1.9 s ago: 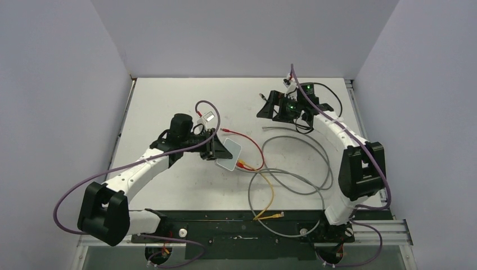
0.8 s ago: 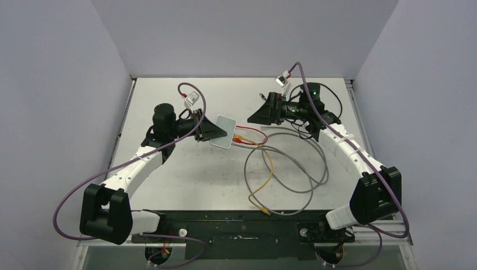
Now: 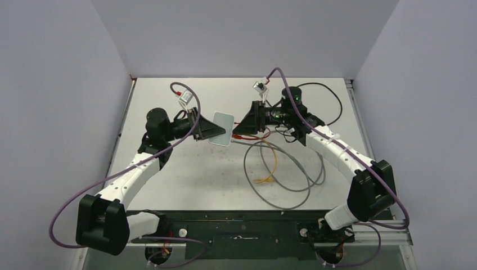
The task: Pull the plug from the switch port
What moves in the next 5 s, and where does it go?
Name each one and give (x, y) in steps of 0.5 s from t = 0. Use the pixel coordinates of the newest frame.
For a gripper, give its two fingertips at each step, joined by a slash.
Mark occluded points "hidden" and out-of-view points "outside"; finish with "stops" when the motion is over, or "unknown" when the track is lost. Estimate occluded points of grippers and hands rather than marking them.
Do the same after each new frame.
yellow network cable: (267, 159) (267, 159) (267, 159) (267, 160) (266, 160) (265, 160) (262, 156) (258, 148) (256, 134) (259, 125) (258, 124)
robot's right gripper: (233, 131)/(236, 129) (232, 132)/(234, 131) (233, 133)/(234, 132) (234, 134)/(234, 133) (234, 135)/(235, 135) (234, 136)/(235, 135) (235, 130)/(236, 129) (234, 121)/(235, 120) (232, 110)/(233, 109) (231, 99)/(232, 98) (236, 88)/(236, 87)

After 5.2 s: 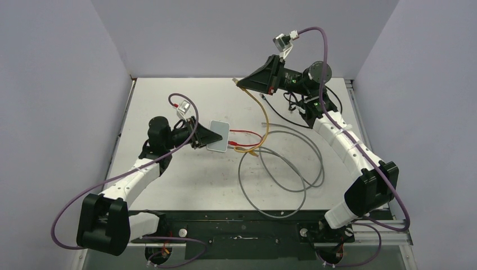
small light-grey network switch: (218, 136) (219, 137) (220, 137) (220, 138) (220, 138) (220, 139) (219, 143) (218, 150) (217, 154) stops
yellow network cable: (256, 124) (258, 121) (263, 115) (268, 107) (271, 100) (278, 94) (276, 89) (280, 88) (286, 89) (293, 90) (295, 97)
robot's left gripper: (221, 137)/(221, 136) (221, 138)/(222, 137) (222, 139)/(223, 137) (223, 139)/(224, 137) (223, 139)/(224, 137) (222, 139)/(223, 138) (221, 145)/(223, 144) (220, 152)/(222, 150) (219, 156)/(221, 155) stops
robot's right gripper: (237, 83)/(237, 83) (240, 79)/(239, 79) (250, 65)/(250, 64) (261, 47)/(261, 47) (267, 36)/(267, 36) (267, 36)/(267, 36) (264, 39)/(265, 39) (268, 42)/(271, 42) (279, 43)/(282, 43) (300, 43)/(303, 43) (299, 57)/(302, 57)

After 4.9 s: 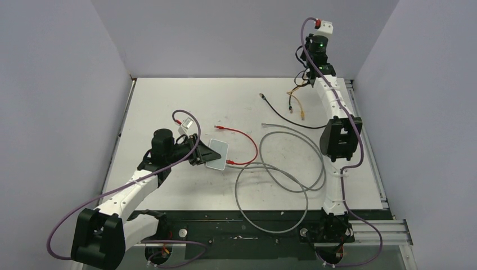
small light-grey network switch: (217, 155) (216, 155) (215, 154) (215, 154) (216, 154) (218, 154) (218, 152) (220, 147) (220, 142) (221, 138) (221, 137)
yellow network cable: (297, 95) (290, 102) (284, 103) (279, 103) stops
red network cable: (241, 145) (241, 145) (241, 145) (241, 145) (241, 145) (241, 145) (241, 144) (243, 142) (248, 140) (252, 137) (253, 137)
robot's left gripper: (218, 156)/(220, 155) (218, 156)/(220, 154) (217, 156)/(219, 155) (217, 156)/(219, 155) (218, 157)/(219, 155) (219, 155)/(221, 153) (220, 155)/(222, 153) (221, 149)/(223, 148) (224, 142)/(225, 141) (223, 138)/(224, 137) (223, 138)/(224, 137)
robot's right gripper: (305, 49)/(308, 49) (279, 71)/(282, 71) (266, 79)/(272, 80) (262, 80)/(279, 83) (265, 64)/(282, 67) (261, 96)/(276, 100) (260, 118)/(275, 121) (247, 133)/(258, 134) (240, 134)/(247, 134) (234, 141)/(239, 140) (232, 141)/(235, 140)

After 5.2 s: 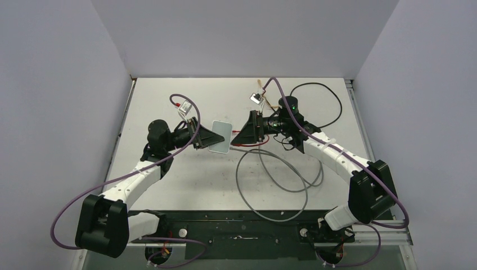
red network cable: (253, 138) (253, 139) (253, 139) (253, 139) (253, 139) (256, 139) (262, 139) (262, 139) (263, 139) (266, 138) (268, 133)

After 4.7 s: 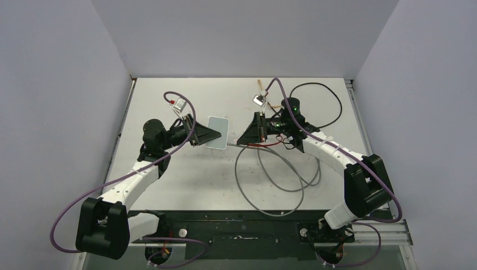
small light-grey network switch: (218, 133) (218, 136) (218, 140) (218, 142) stops
red network cable: (268, 137) (269, 129) (271, 120) (275, 110) (288, 97) (300, 90) (307, 97) (301, 102) (298, 102) (295, 102) (293, 105)
robot's left gripper: (220, 134)/(220, 133) (220, 136)/(220, 135) (221, 142)/(222, 141) (221, 144)/(222, 142) stops
robot's right gripper: (237, 142)/(237, 142) (235, 131)/(235, 131) (238, 122)/(238, 122) (242, 105)/(243, 105) (252, 86)/(254, 86) (273, 71)/(274, 71) (285, 80)/(286, 81) (277, 88)/(279, 89) (271, 85)/(272, 86) (266, 79)/(267, 80) (265, 82)/(275, 90)

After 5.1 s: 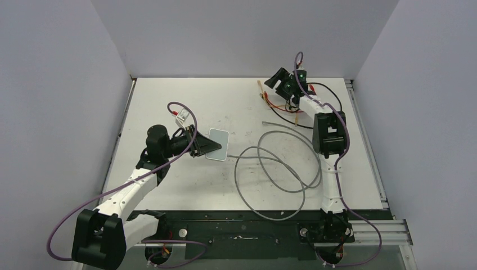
small light-grey network switch: (218, 145) (218, 145) (218, 145) (218, 143) (216, 141) (215, 136) stops
robot's left gripper: (220, 146)/(221, 145) (219, 146)/(221, 145) (220, 146)/(221, 145) (220, 145)/(221, 144) (219, 143)/(220, 142) (218, 137)/(219, 136) stops
robot's right gripper: (265, 83)/(276, 91) (268, 81)/(283, 87) (265, 89)/(281, 95) (256, 112)/(271, 115) (253, 126)/(264, 129) (238, 130)/(245, 131) (229, 139)/(233, 139) (226, 142)/(229, 142) stops

